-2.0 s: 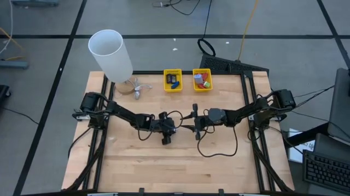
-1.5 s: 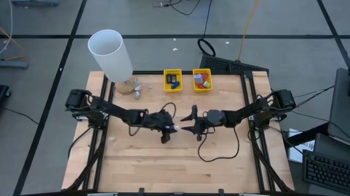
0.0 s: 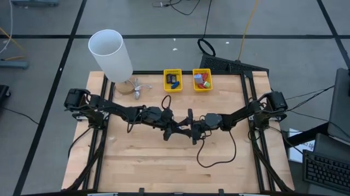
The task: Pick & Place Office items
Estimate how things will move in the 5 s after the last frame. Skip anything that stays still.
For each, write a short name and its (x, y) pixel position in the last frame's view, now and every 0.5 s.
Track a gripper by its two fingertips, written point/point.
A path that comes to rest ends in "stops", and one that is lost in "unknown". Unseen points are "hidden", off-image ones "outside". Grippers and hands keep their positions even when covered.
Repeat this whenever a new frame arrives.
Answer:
small purple and white eraser: (182, 128) (182, 128) (187, 122) (198, 106) (202, 93) (201, 85) (201, 82) (201, 85) stops
robot's left gripper: (182, 125)/(182, 129) (181, 120)/(182, 126) (167, 110)/(167, 120) (148, 107)/(149, 116) (143, 106)/(145, 115) (142, 104)/(144, 112) stops
robot's right gripper: (176, 132)/(175, 127) (176, 133)/(176, 128) (179, 126)/(179, 121) (192, 107)/(193, 102) (199, 89)/(201, 86) (195, 83)/(198, 80) (195, 82)/(199, 79) (198, 82)/(201, 78) (212, 95)/(213, 90) (220, 102)/(221, 96) (221, 110)/(220, 104)

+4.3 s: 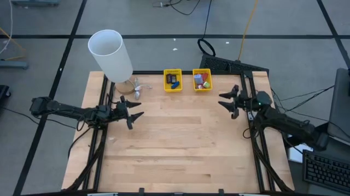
robot's right gripper: (219, 101)/(219, 95) (222, 108)/(222, 101) (221, 115)/(220, 109) (224, 124)/(221, 118) (228, 136)/(223, 130) (221, 130)/(219, 122) stops

